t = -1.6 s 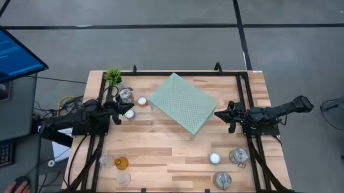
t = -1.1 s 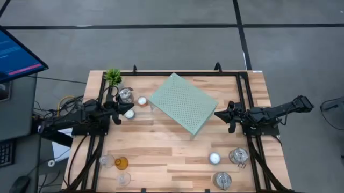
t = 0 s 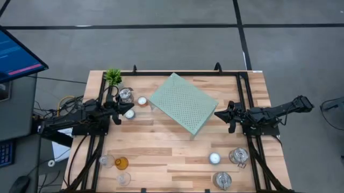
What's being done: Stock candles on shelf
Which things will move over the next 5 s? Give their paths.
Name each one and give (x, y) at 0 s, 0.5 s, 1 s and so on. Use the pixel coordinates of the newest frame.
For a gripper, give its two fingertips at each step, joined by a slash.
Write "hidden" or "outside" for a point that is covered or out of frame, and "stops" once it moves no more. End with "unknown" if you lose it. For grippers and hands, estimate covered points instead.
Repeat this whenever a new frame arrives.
robot's left gripper: (134, 105)/(134, 105) (134, 104)/(134, 104) (133, 100)/(133, 100) (132, 100)/(132, 100) (132, 98)/(132, 98) (132, 98)/(132, 99) (132, 97)/(132, 99) (133, 98)/(132, 102) (137, 101)/(137, 105) (136, 99)/(136, 103) (138, 104)/(136, 109)
robot's right gripper: (214, 113)/(214, 113) (214, 113)/(214, 113) (214, 112)/(214, 112) (217, 108)/(217, 108) (227, 104)/(227, 104) (235, 137)/(235, 132) (251, 162)/(252, 156) (251, 168)/(250, 155) (239, 164)/(237, 148) (239, 160)/(239, 144) (243, 161)/(242, 145)

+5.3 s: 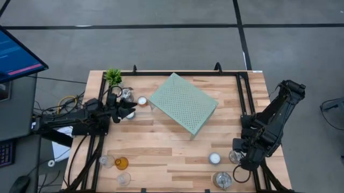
robot's right gripper: (241, 161)/(241, 145) (233, 157)/(236, 142) (229, 167)/(231, 153) (230, 161)/(234, 147) (239, 157)/(245, 143) (242, 162)/(245, 147) (244, 164)/(246, 148) (244, 162)/(244, 146) (246, 164)/(243, 148) (241, 163)/(238, 147) (242, 164)/(239, 148)

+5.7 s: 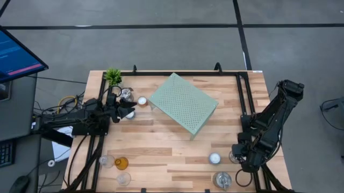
silver lidded candle jar: (239, 156) (238, 156) (238, 155) (238, 155) (238, 155) (240, 152) (229, 133) (206, 111) (188, 92) (181, 81) (177, 79)
robot's right gripper: (240, 163)/(238, 148) (239, 162)/(237, 147) (238, 162)/(237, 146) (239, 162)/(238, 147) (239, 161)/(238, 148) (243, 158)/(241, 145) (232, 139)/(232, 125) (207, 113)/(208, 99) (184, 94)/(186, 82) (179, 84)/(182, 74) (177, 83)/(179, 72)

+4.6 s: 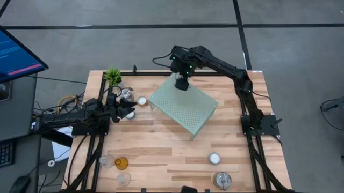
robot's right gripper: (179, 84)/(182, 74) (176, 83)/(179, 71) (176, 81)/(179, 68) (195, 87)/(198, 73) (230, 146)/(232, 130) (236, 184)/(234, 166) (227, 187)/(224, 171) (224, 188)/(221, 174) (222, 188)/(220, 170) (221, 191)/(220, 173) outside/(225, 184)

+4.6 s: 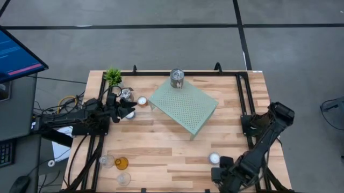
robot's right gripper: outside/(221, 176) outside/(225, 185) outside/(227, 178) (227, 191)/(223, 172) (225, 191)/(220, 173) (225, 192)/(221, 174) (226, 192)/(221, 174) (225, 190)/(219, 173) (225, 190)/(220, 173) (228, 190)/(221, 173) (227, 189)/(222, 175)

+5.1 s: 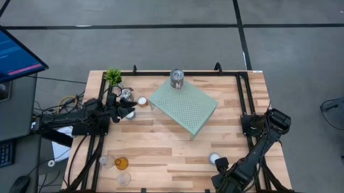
silver lidded candle jar: hidden hidden hidden hidden (218, 150) (209, 135) (208, 130) (207, 130) (207, 132) (209, 135) (212, 143)
robot's right gripper: (227, 189)/(222, 175) (227, 188)/(221, 174) (226, 186)/(220, 172) (224, 174)/(219, 160) (220, 156)/(216, 142) (212, 137)/(210, 125) (220, 135)/(219, 124) (214, 137)/(211, 127) (210, 137)/(206, 128) (219, 144)/(214, 135) (219, 145)/(216, 135)

